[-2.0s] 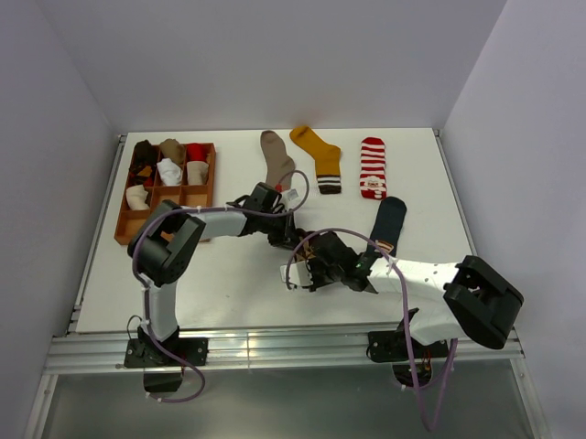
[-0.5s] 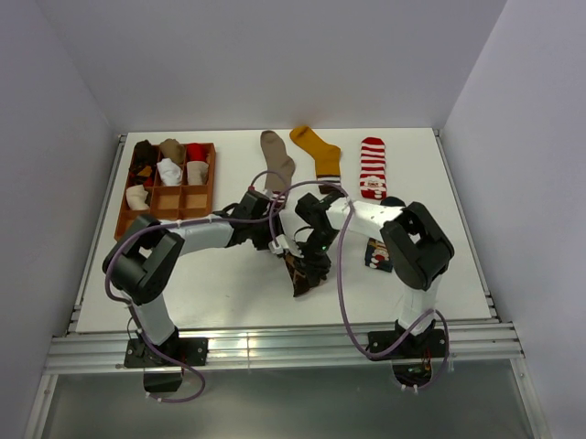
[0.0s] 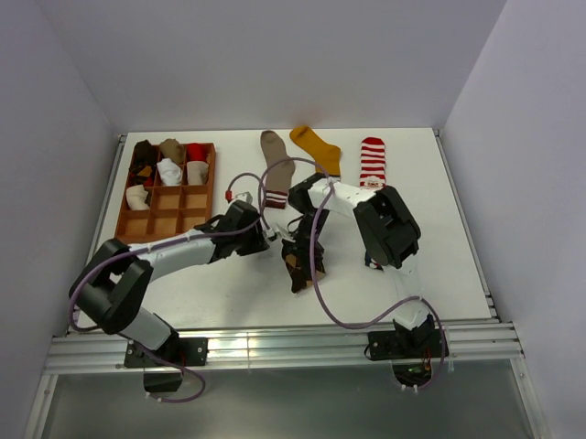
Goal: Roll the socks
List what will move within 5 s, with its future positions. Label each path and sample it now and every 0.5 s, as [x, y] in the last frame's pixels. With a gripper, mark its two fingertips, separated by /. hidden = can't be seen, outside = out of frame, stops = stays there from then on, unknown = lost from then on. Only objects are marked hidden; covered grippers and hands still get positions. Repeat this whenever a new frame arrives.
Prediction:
brown argyle sock: [303, 266] [309, 263] [309, 263] [309, 263] [310, 263] [313, 264] [315, 264] [317, 263] stops
robot's left gripper: [260, 248]/[269, 246] [281, 258]/[291, 258] [296, 261]/[307, 265] [295, 261]/[305, 266] [297, 265]/[306, 269] [307, 270]/[307, 270] [308, 269]/[308, 269] [310, 267]/[310, 267] stops
robot's right gripper: [307, 277]/[305, 274] [308, 275]/[308, 273] [308, 276]/[308, 274] [309, 276]/[308, 273] [309, 275]/[309, 273] [312, 276]/[312, 273] [313, 274]/[314, 268] [315, 258]/[317, 250] [336, 244]/[338, 235] [343, 262]/[345, 247] [339, 276]/[338, 257]

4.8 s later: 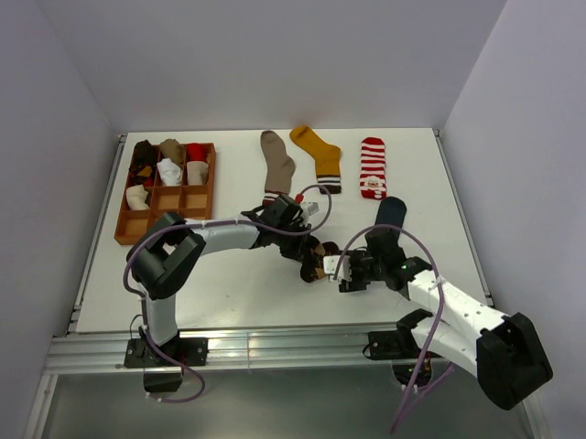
robot's left gripper: [311, 263]/[311, 263] [312, 263]/[312, 263] [314, 264]/[314, 264] [315, 264]/[315, 264] [312, 265]/[314, 265] [294, 261]/[302, 259] [278, 245]/[289, 245] [289, 253]/[303, 260] [298, 257]/[311, 267] [306, 262]/[318, 273] [306, 261]/[317, 274]
robot's right gripper: [340, 280]/[339, 262] [333, 269]/[331, 252] [331, 275]/[327, 258] [328, 274]/[324, 258] [324, 271]/[321, 262] [320, 272]/[318, 265] stops

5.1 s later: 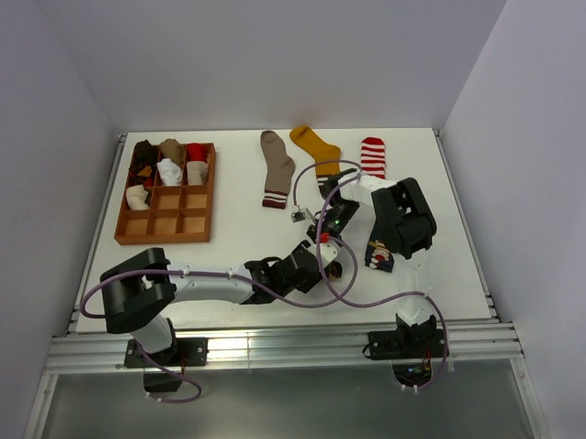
robot's left gripper: [305, 260]/[316, 272] [308, 260]/[318, 272] [312, 264]/[317, 269] [318, 265]/[322, 269] [320, 263]/[324, 266] [318, 263]/[322, 266] [317, 264]/[321, 266] [318, 266]/[322, 268] [320, 268]/[323, 270] [318, 270]/[321, 272] [316, 271]/[318, 273]
robot's right gripper: [322, 270]/[322, 267] [322, 270]/[322, 268] [322, 270]/[323, 268] [326, 267]/[327, 262] [332, 254]/[334, 249] [353, 243]/[356, 236] [357, 258]/[359, 242] [342, 276]/[340, 255] [336, 278]/[332, 258] [334, 279]/[329, 261] [329, 276]/[326, 264]

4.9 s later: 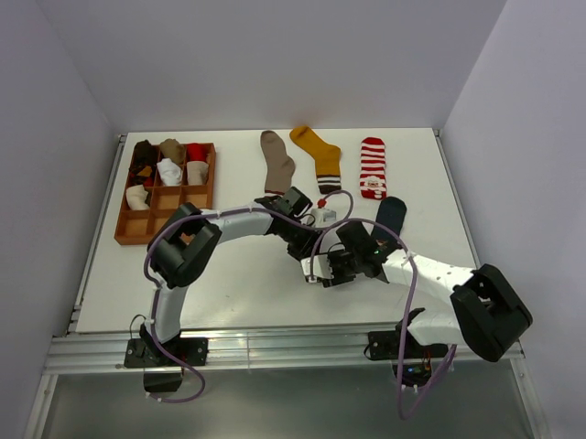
robot's left gripper: [316, 271]/[318, 273] [313, 269]/[317, 271] [292, 249]/[300, 249] [273, 248]/[285, 251] [282, 268]/[298, 276] [301, 264]/[318, 281] [309, 262]/[320, 281] stops

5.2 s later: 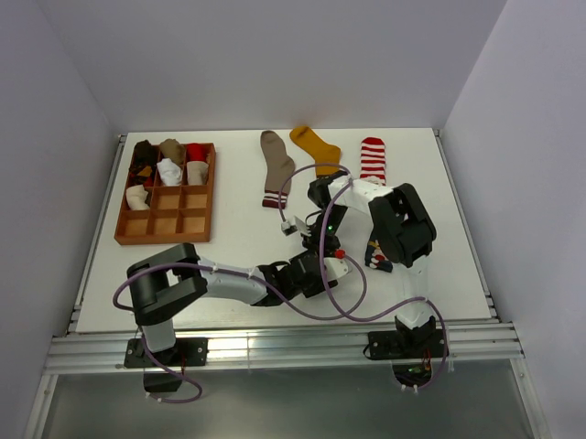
robot's left gripper: [310, 258]/[320, 276] [314, 258]/[323, 270] [316, 258]/[324, 269] [321, 255]/[329, 265] [324, 251]/[331, 259] [306, 245]/[314, 252] [273, 212]/[282, 216] [197, 184]/[208, 184] [150, 184]/[159, 182] [157, 195]/[165, 195] [161, 197]/[169, 197]
robot's right gripper: [323, 272]/[322, 267] [327, 269]/[325, 265] [329, 268]/[328, 263] [334, 262]/[334, 251] [344, 256]/[344, 244] [355, 231]/[359, 219] [360, 215]/[368, 204] [359, 206]/[367, 195] [357, 207]/[364, 197] [355, 210]/[362, 200] [355, 215]/[362, 205]

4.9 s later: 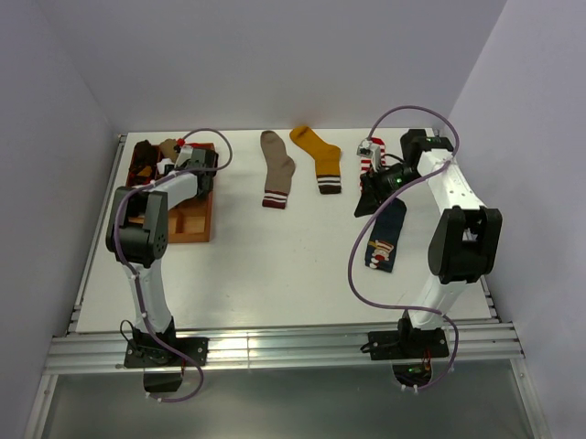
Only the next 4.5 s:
navy Christmas sock: [385, 234] [385, 234] [385, 234] [385, 234] [385, 234] [385, 234] [385, 234] [385, 234] [385, 237] [356, 241]
robot's left gripper: [161, 196]/[169, 197] [165, 197]/[173, 196] [172, 198]/[180, 195] [172, 199]/[180, 195] [173, 202]/[181, 199] [171, 202]/[183, 198] [165, 189]/[178, 184] [191, 167]/[205, 163] [224, 188]/[238, 186] [221, 183]/[235, 181]
robot's right gripper: [355, 214]/[362, 205] [355, 219]/[362, 210] [355, 220]/[363, 211] [355, 221]/[363, 212] [355, 221]/[363, 212] [356, 222]/[364, 212] [356, 221]/[366, 211] [383, 233]/[396, 225] [386, 241]/[397, 232] [361, 246]/[370, 236]

